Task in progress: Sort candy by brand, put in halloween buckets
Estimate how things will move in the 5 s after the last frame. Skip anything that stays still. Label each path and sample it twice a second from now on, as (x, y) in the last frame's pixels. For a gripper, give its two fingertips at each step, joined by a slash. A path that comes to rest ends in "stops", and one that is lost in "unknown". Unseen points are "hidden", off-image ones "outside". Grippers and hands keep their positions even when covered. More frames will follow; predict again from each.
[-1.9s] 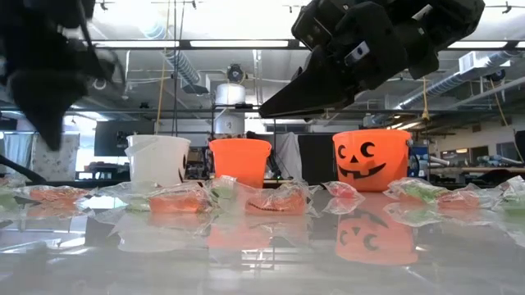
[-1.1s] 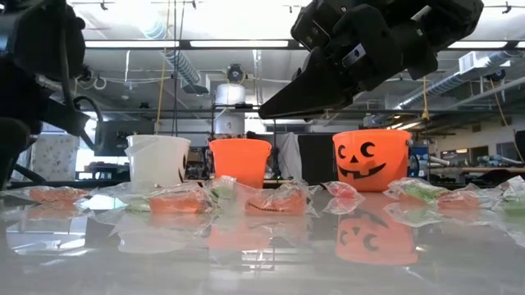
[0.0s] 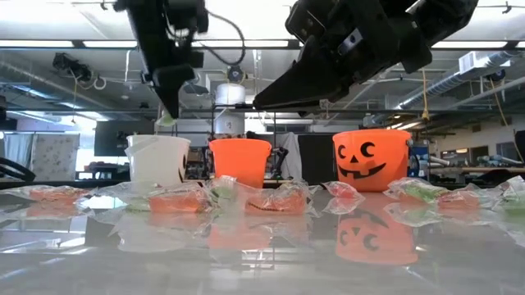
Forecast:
orange wrapped candy: (54, 194) (54, 194) (54, 194) (54, 194) (54, 194) (54, 194) (54, 194) (54, 194) (95, 196) (127, 197) (126, 197)
red wrapped candy: hidden hidden hidden hidden hidden hidden hidden hidden hidden (128, 164) (169, 146)
robot's left gripper: (176, 118)/(176, 118) (166, 126)/(168, 126) (158, 117)/(164, 118) (109, 104)/(111, 102) outside outside outside outside (15, 201)/(15, 201) (142, 156)/(143, 156) (184, 138)/(184, 137)
robot's right gripper: (259, 103)/(257, 107) (260, 104)/(257, 108) (259, 104)/(257, 108) (258, 105)/(256, 109) (259, 105)/(257, 109) (259, 105)/(257, 109) (259, 106)/(257, 109) (258, 106)/(256, 109) (258, 105)/(256, 108) (260, 106)/(258, 110) (267, 119)/(264, 122)

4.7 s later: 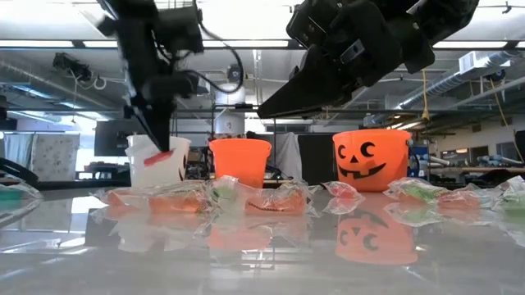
red wrapped candy: (157, 157) (175, 133) hidden hidden hidden hidden hidden hidden hidden hidden hidden
teal wrapped candy: (12, 193) (12, 193) (12, 193) (12, 193) (12, 193) (12, 193) (12, 193) (12, 193) (12, 193) (29, 183) (71, 156)
robot's left gripper: (165, 152)/(165, 152) (196, 116)/(197, 116) (166, 122)/(166, 122) (145, 118)/(149, 119) (115, 110)/(118, 109) (109, 142)/(111, 141) (111, 140)/(113, 138) (83, 169)/(84, 168) (20, 180)/(23, 181) outside (67, 160)/(68, 161)
robot's right gripper: (263, 111)/(261, 115) (267, 124)/(265, 126) (269, 134)/(268, 136) (264, 129)/(264, 131) (257, 114)/(257, 118) (255, 109)/(255, 113) (255, 105)/(255, 110) (257, 110)/(257, 114) (258, 128)/(257, 131) (255, 128)/(254, 131) (251, 122)/(251, 125)

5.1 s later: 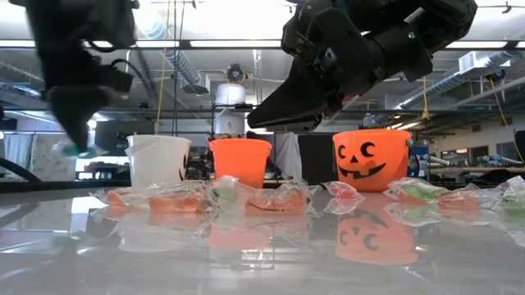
teal wrapped candy: (80, 151) (162, 118) hidden hidden hidden hidden hidden hidden hidden hidden hidden
robot's left gripper: (83, 151)/(84, 152) (168, 116)/(170, 116) (172, 114)/(180, 115) (167, 125)/(173, 124) (88, 132)/(87, 124) outside outside outside (129, 105)/(131, 105) (154, 97)/(160, 98) (167, 105)/(173, 106)
robot's right gripper: (251, 122)/(251, 125) (250, 123)/(251, 126) (252, 119)/(253, 124) (251, 112)/(253, 117) (253, 111)/(254, 115) (253, 107)/(254, 112) (252, 106)/(253, 111) (250, 101)/(251, 106) (249, 104)/(250, 108) (244, 103)/(245, 106) (245, 114)/(247, 117)

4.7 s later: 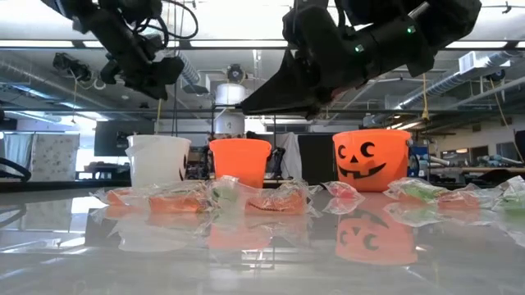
robot's left gripper: (160, 98)/(167, 99) (171, 105)/(176, 105) (108, 120)/(106, 115) outside outside outside outside (93, 103)/(93, 101) (154, 89)/(157, 88) (161, 113)/(167, 113) (156, 101)/(159, 96)
robot's right gripper: (243, 109)/(245, 112) (244, 114)/(246, 117) (242, 97)/(246, 104) (259, 96)/(263, 102) (257, 98)/(261, 104) (256, 99)/(261, 105) (256, 99)/(260, 105) (255, 100)/(258, 106) (254, 101)/(258, 107) (255, 102)/(259, 108) (251, 111)/(254, 116)

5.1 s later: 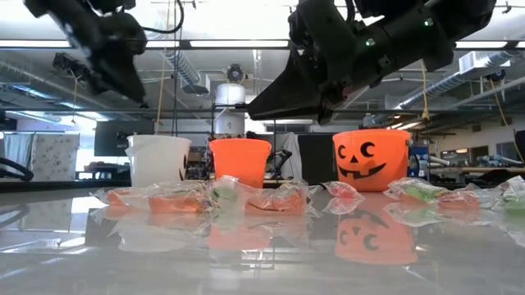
red wrapped candy: hidden hidden hidden hidden hidden hidden (123, 114) (165, 100) (169, 115) (167, 126) hidden
robot's left gripper: (142, 102)/(145, 96) (58, 118)/(59, 110) outside outside outside (35, 150)/(35, 150) (130, 106)/(131, 106) (172, 89)/(173, 89) (178, 95)/(178, 95) (166, 123)/(168, 123) (164, 117)/(168, 117)
robot's right gripper: (250, 112)/(253, 117) (251, 123)/(254, 126) (254, 127)/(256, 130) (255, 129)/(257, 132) (257, 132)/(258, 135) (258, 133)/(259, 136) (258, 134)/(260, 137) (258, 134)/(260, 137) (259, 134)/(260, 137) (261, 139)/(262, 141) (260, 141)/(262, 144)

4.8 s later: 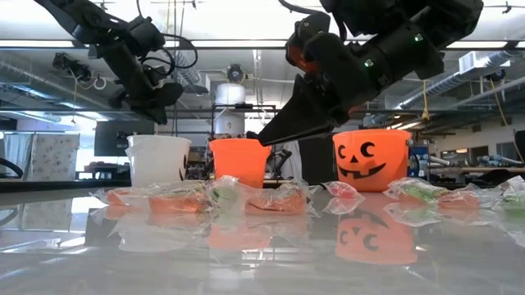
pale orange wrapped candy: hidden hidden hidden hidden hidden hidden hidden (119, 125) (138, 117) (148, 130) hidden
robot's left gripper: (162, 123)/(167, 123) (190, 103)/(193, 100) (138, 122)/(134, 114) outside outside outside outside (117, 135)/(114, 133) (153, 111)/(155, 110) (161, 121)/(163, 122) (174, 130)/(177, 130)
robot's right gripper: (261, 141)/(262, 144) (261, 140)/(264, 142) (265, 133)/(269, 139) (269, 129)/(274, 134) (268, 150)/(273, 154) (267, 150)/(271, 153) (265, 147)/(270, 150) (263, 136)/(268, 142) (261, 116)/(266, 123) (251, 101)/(255, 109) (245, 82)/(250, 89)

